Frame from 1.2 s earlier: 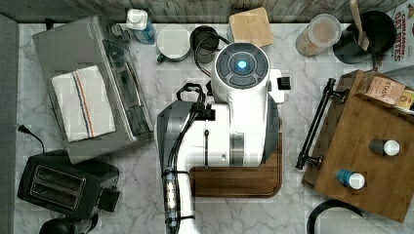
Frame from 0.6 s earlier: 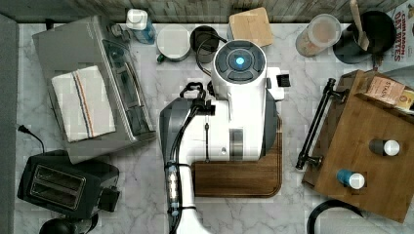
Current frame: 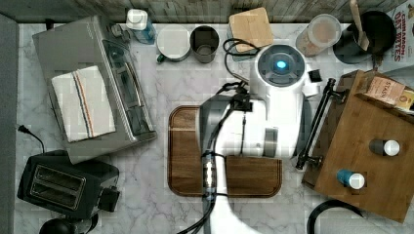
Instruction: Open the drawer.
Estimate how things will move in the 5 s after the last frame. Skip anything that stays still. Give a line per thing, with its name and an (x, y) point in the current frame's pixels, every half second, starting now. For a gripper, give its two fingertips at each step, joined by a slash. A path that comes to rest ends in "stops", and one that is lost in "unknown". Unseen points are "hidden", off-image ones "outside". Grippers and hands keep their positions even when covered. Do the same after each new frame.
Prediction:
gripper: (279, 112)/(251, 95) (322, 110)/(294, 93) (343, 106)/(312, 92) (336, 107)/(306, 95) (329, 116)/(301, 106) (327, 114)/(299, 103) (329, 123)/(304, 111) (325, 124)/(301, 111) (320, 125)/(296, 112) stops

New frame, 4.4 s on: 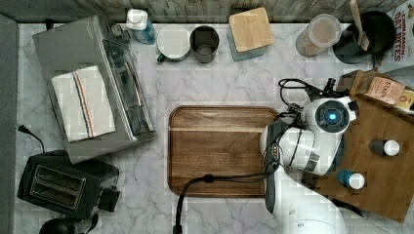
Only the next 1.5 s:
wooden drawer with black handle: (354, 141) (354, 141) (348, 138) (333, 133)
gripper: (321, 122)/(298, 110) (320, 121)/(296, 109) (315, 119)/(292, 106) (298, 112)/(276, 99)

